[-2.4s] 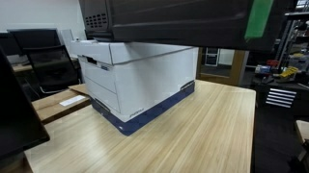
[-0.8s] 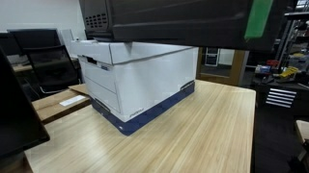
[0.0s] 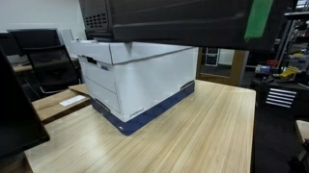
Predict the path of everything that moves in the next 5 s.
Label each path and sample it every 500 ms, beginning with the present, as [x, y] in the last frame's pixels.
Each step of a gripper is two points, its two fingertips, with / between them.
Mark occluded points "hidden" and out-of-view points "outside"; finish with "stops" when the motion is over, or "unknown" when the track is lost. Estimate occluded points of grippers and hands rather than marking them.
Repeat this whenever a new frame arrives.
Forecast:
black microwave door with green tape: [193, 14] [193, 14] [194, 15] [195, 16] [190, 14] [185, 12] [171, 11] [170, 11] [172, 11] [176, 11] [176, 11]

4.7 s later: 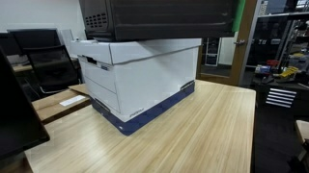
black microwave door with green tape: [177, 11] [176, 11] [167, 10] [160, 10] [158, 10] stops
black robot gripper: outside outside outside outside outside outside outside outside outside [228, 38]/[233, 37] [243, 50]/[245, 51]

